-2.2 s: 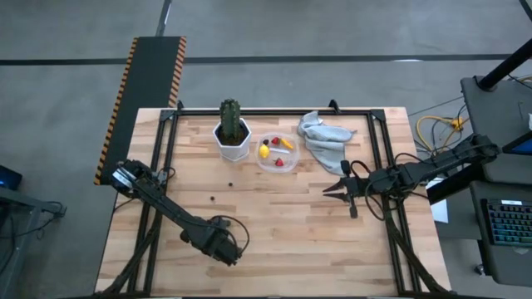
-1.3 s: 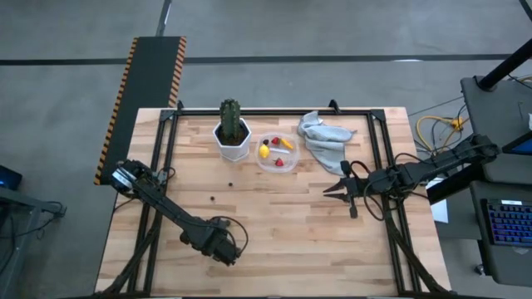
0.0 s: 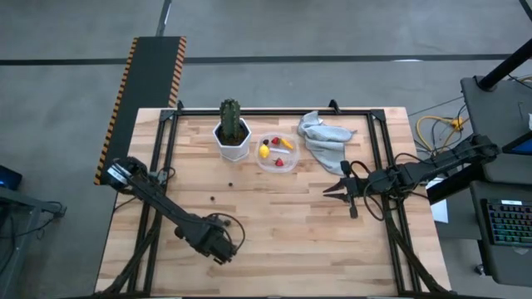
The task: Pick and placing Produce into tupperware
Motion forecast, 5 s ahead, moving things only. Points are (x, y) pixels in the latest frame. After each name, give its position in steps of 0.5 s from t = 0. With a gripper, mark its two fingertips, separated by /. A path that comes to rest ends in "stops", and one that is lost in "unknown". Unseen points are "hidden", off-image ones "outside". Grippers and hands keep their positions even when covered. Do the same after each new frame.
red strawberry: hidden hidden hidden (272, 152) (279, 151) (282, 150) (287, 152) stops
robot's left gripper: (207, 250)/(207, 250) (219, 225)/(219, 225) (249, 183)/(249, 183) (267, 154)/(267, 154) (273, 155)/(273, 155) (273, 154)/(273, 155) (275, 156)/(276, 159) (262, 183)/(263, 187) (248, 206)/(248, 210) (234, 209)/(234, 219) (229, 219)/(228, 230)

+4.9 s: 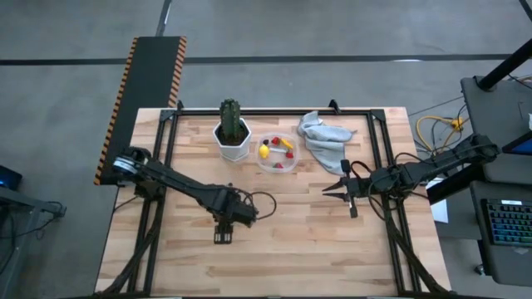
robot's left gripper: (230, 218)/(229, 228) (229, 218)/(228, 228) (231, 218)/(229, 228) (231, 218)/(230, 228) (233, 219)/(231, 229) (232, 220)/(230, 230) (232, 220)/(230, 229) (231, 222)/(231, 227) (235, 218)/(234, 222) (254, 189)/(254, 193) (270, 156)/(271, 160)

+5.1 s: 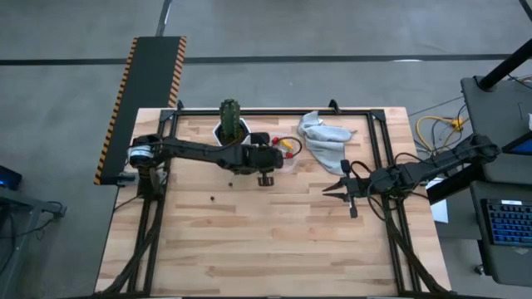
robot's left gripper: (273, 152)/(273, 156) (274, 150)/(275, 154) (277, 156)/(278, 159) (280, 153)/(281, 158) (280, 152)/(281, 159) (271, 161)/(271, 169) (240, 184)/(241, 192) (218, 192)/(221, 200) (214, 193)/(220, 198) stops

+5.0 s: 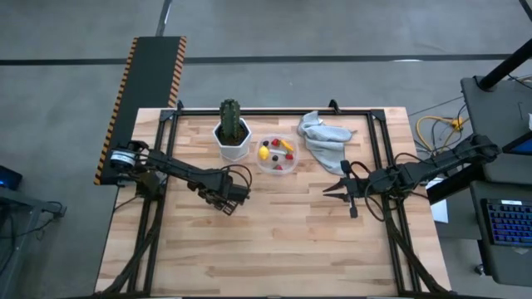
robot's left gripper: (213, 197)/(219, 202) (213, 198)/(219, 202) (213, 198)/(219, 202) (213, 197)/(219, 201) (214, 197)/(220, 201) (217, 199)/(218, 200) (223, 198)/(224, 198) (234, 194)/(234, 194) (232, 190)/(232, 190) (235, 184)/(238, 188) (228, 184)/(232, 189)

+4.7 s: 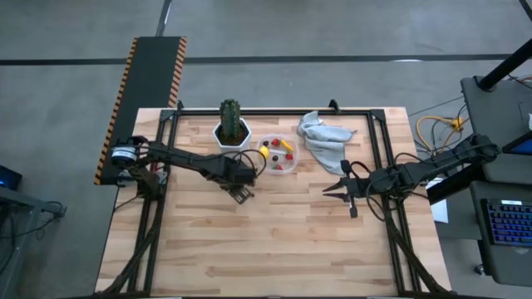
robot's left gripper: (233, 182)/(238, 187) (231, 183)/(236, 188) (232, 182)/(237, 186) (232, 182)/(237, 187) (235, 184)/(235, 185) (235, 185)/(236, 186) (243, 182)/(243, 183) (258, 172)/(258, 172) (259, 173)/(259, 173) (258, 185)/(258, 186) (249, 183)/(255, 189)

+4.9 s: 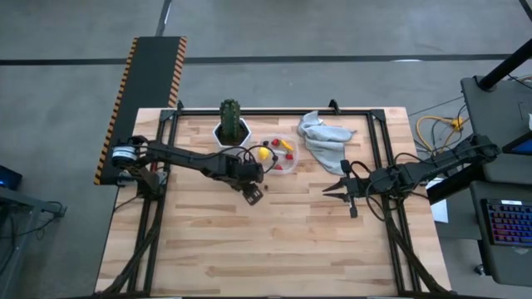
robot's left gripper: (250, 183)/(255, 189) (251, 191)/(256, 196) (253, 191)/(259, 197) (253, 191)/(259, 197) (253, 192)/(257, 197) (252, 195)/(253, 195) (252, 195)/(252, 196) (253, 194)/(254, 194) (255, 192)/(255, 192) (268, 175)/(268, 176) (270, 153)/(271, 154)

